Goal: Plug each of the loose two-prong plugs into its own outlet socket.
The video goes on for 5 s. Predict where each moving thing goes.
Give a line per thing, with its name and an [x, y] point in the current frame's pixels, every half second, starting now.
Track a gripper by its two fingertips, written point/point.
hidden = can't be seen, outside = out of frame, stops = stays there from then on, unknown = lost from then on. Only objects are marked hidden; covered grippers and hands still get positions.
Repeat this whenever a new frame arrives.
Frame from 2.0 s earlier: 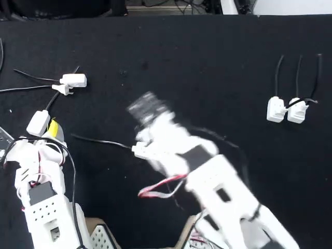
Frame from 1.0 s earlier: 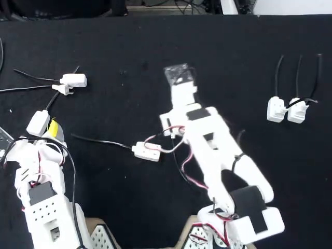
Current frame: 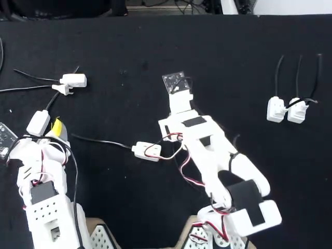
white two-prong plug with black cord: hidden hidden [174, 131] [180, 132] [189, 133] [197, 135] [199, 133] hidden hidden hidden hidden
left gripper: [58, 118]/[52, 122] [58, 118]/[52, 122] [58, 118]/[52, 122] [58, 118]/[52, 122] [58, 118]/[52, 122] [58, 118]/[52, 122] [63, 117]/[56, 122] [87, 117]/[70, 124] [110, 122]/[88, 126] [121, 129]/[101, 127] [125, 131]/[105, 127]
right gripper: [168, 129]/[178, 126] [169, 130]/[178, 127] [171, 131]/[178, 128] [178, 132]/[184, 130] [187, 134]/[193, 131] [196, 136]/[201, 132] [197, 135]/[202, 131] [164, 145]/[170, 141] [135, 152]/[140, 147] [131, 153]/[137, 148] [132, 153]/[137, 147]

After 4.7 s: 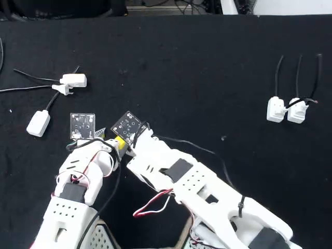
left gripper: [125, 133]/[105, 128] [126, 130]/[105, 126] [128, 127]/[105, 125] [129, 125]/[105, 125] [122, 124]/[98, 125] [113, 126]/[90, 129] [118, 134]/[98, 135] [122, 142]/[105, 141] [118, 152]/[106, 151] [103, 166]/[95, 165] [102, 165]/[96, 165]
right gripper: [132, 154]/[137, 148] [132, 152]/[137, 147] [133, 150]/[138, 145] [133, 149]/[138, 144] [138, 148]/[143, 143] [147, 146]/[152, 141] [152, 146]/[157, 141] [156, 145]/[162, 141] [158, 144]/[164, 140] [157, 142]/[163, 139] [159, 139]/[165, 135]

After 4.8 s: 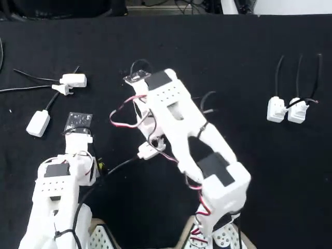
white two-prong plug with black cord: [160, 143] [165, 132] [164, 138] [163, 137] [163, 136] [160, 139] [161, 142] [160, 139] stops
right gripper: [157, 143]/[163, 140] [162, 133]/[168, 129] [161, 139]/[167, 135] [160, 137]/[166, 134] [160, 136]/[166, 133] [157, 139]/[164, 135] [158, 142]/[164, 138] [157, 139]/[163, 135] stops

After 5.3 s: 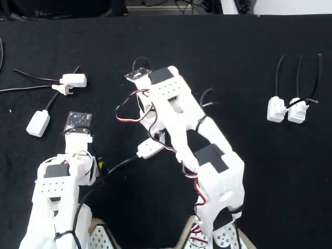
white outlet socket with black cord: [150, 147] [151, 147] [150, 147] [150, 147] [172, 135] [200, 120] [228, 105] [246, 106] [253, 109] stops
white two-prong plug with black cord: [161, 137] [161, 139] [157, 142] hidden hidden hidden hidden hidden hidden hidden [258, 113]
left gripper: [102, 164]/[96, 164] [102, 164]/[96, 164] [102, 164]/[96, 164] [85, 157]/[79, 159] [78, 155]/[72, 157] [75, 154]/[69, 156] [72, 153]/[66, 156] stops
right gripper: [158, 137]/[164, 133] [158, 140]/[164, 136] [154, 143]/[160, 138] [154, 145]/[157, 139] [176, 135]/[180, 130] [203, 121]/[208, 119] [230, 107]/[237, 107] [248, 108]/[255, 109] [254, 110]/[261, 112] [252, 100]/[262, 102] [240, 92]/[254, 93]

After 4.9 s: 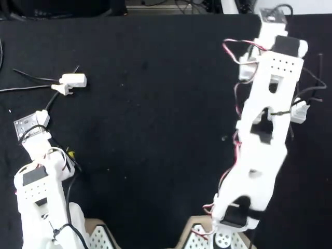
white outlet socket with black cord: [38, 123] [38, 123] [38, 123] [38, 123] [38, 123] [33, 128] [24, 136] [16, 144] [74, 162] [91, 169] [101, 173]
left gripper: [73, 153]/[67, 156] [73, 153]/[67, 156] [70, 146]/[63, 148] [51, 126]/[36, 124] [50, 121]/[29, 117] [46, 127]/[25, 125] [38, 137]/[15, 138] [30, 147]/[6, 150] [85, 169]/[64, 163] [92, 157]/[73, 155] [106, 168]/[88, 164]
right gripper: [251, 89]/[265, 92] [197, 101]/[210, 99] [162, 145]/[173, 139] [161, 148]/[173, 142] [162, 149]/[173, 143] [162, 149]/[173, 143] [162, 149]/[173, 143] [162, 149]/[173, 143] [162, 149]/[173, 143] [165, 147]/[177, 142] [172, 145]/[183, 140]

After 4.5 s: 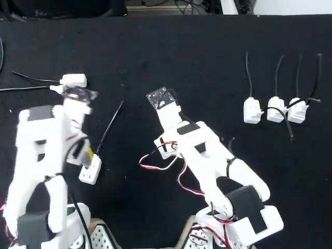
white outlet socket with black cord: [91, 169] [101, 173] [112, 177] [121, 179] [129, 170] [141, 153] stops
left gripper: [92, 157]/[73, 155] [106, 168]/[88, 164] [120, 180]/[103, 174] [129, 186]/[114, 180] [127, 173]/[114, 170] [136, 157]/[121, 153] [102, 137]/[87, 134] [51, 110]/[36, 109] [58, 89]/[45, 92] [61, 82]/[48, 89] [60, 84]/[49, 90]
right gripper: [165, 147]/[177, 142] [172, 145]/[183, 140] [178, 142]/[190, 138] [184, 139]/[196, 135] [192, 136]/[204, 134] [204, 134]/[217, 133] [203, 134]/[216, 133] [201, 134]/[214, 133] stops

